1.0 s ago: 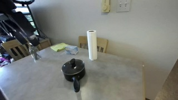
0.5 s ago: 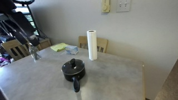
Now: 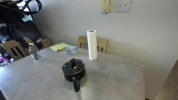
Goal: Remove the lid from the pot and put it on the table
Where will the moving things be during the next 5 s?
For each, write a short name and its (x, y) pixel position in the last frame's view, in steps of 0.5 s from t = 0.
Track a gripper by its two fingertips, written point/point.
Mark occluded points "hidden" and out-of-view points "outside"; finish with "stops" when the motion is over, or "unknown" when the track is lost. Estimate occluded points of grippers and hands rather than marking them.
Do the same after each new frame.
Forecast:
black two-finger gripper: (26, 47)/(41, 47) (35, 50)/(49, 49) (44, 52)/(57, 51) (53, 55)/(66, 54) (61, 59)/(75, 58) (66, 65)/(78, 64) (64, 66)/(76, 64) (69, 67)/(80, 64) (71, 63)/(83, 61) (67, 64)/(79, 63) (65, 65)/(75, 64)

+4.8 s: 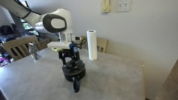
glass lid with black knob: (73, 67) (73, 66) (71, 65) (67, 62) (63, 59) (58, 60) (50, 63) (43, 66) (44, 67) (46, 68) (47, 68)
black saucepan: (74, 73) (73, 73) (73, 73) (73, 71) (73, 70) stops
black two-finger gripper: (65, 65)/(76, 64) (67, 65)/(73, 63) (67, 63)/(71, 62) (63, 60)/(68, 59) (60, 57)/(64, 57) (54, 58)/(59, 58) (47, 61)/(51, 61) (40, 64)/(44, 64) (40, 65)/(44, 66) (42, 66)/(46, 67) (41, 64)/(48, 65)

